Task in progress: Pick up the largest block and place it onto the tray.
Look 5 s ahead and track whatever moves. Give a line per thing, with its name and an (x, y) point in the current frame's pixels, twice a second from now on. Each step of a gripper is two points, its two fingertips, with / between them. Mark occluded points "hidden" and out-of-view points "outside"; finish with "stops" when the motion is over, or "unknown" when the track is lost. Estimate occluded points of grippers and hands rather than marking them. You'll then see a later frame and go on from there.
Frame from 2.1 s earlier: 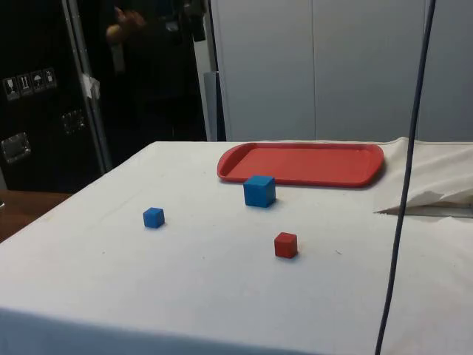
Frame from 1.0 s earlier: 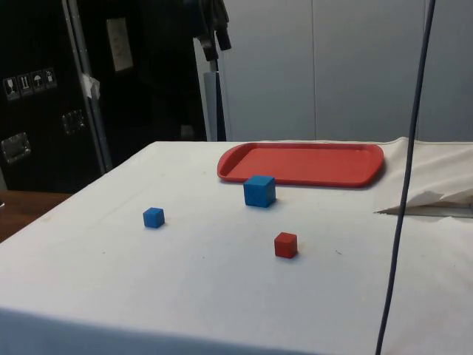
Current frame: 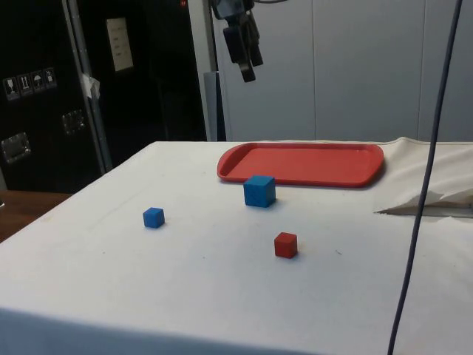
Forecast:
robot gripper: (250, 80)/(257, 64) (258, 95)/(267, 75) (257, 115)/(270, 94) (259, 130)/(273, 110) (262, 142)/(275, 122) (257, 152)/(269, 132) (253, 152)/(265, 137) (252, 165)/(266, 150) (250, 177)/(266, 163) (249, 185)/(265, 171) (247, 184)/(261, 170)

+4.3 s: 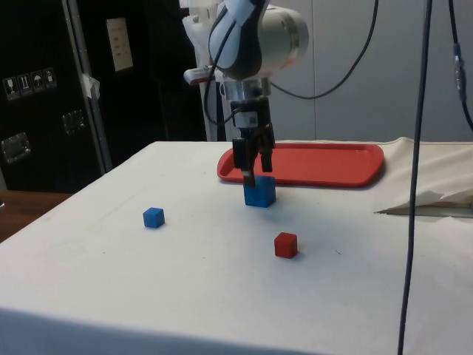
large blue cube: (259, 192) (258, 187) (256, 182) (253, 174) (251, 157) (258, 146) (267, 138) (279, 135) (286, 140) (292, 146) (296, 152)
robot gripper: (250, 185)/(267, 171) (248, 184)/(263, 170) (246, 183)/(259, 169) (243, 179)/(255, 165) (240, 161)/(252, 149) (249, 149)/(259, 138) (259, 140)/(268, 130) (272, 137)/(280, 128) (279, 142)/(287, 133) (285, 149)/(292, 139) (288, 155)/(296, 145)

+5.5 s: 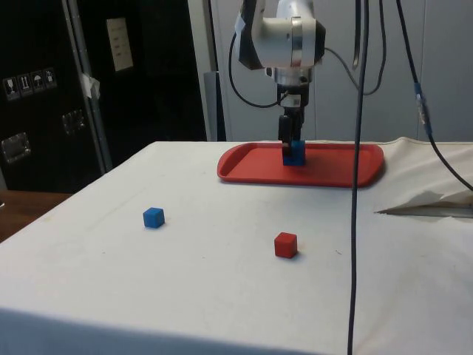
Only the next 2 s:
robot gripper: (287, 155)/(296, 143) (286, 152)/(295, 140) (282, 135)/(291, 124) (273, 125)/(284, 114) (259, 120)/(269, 108)

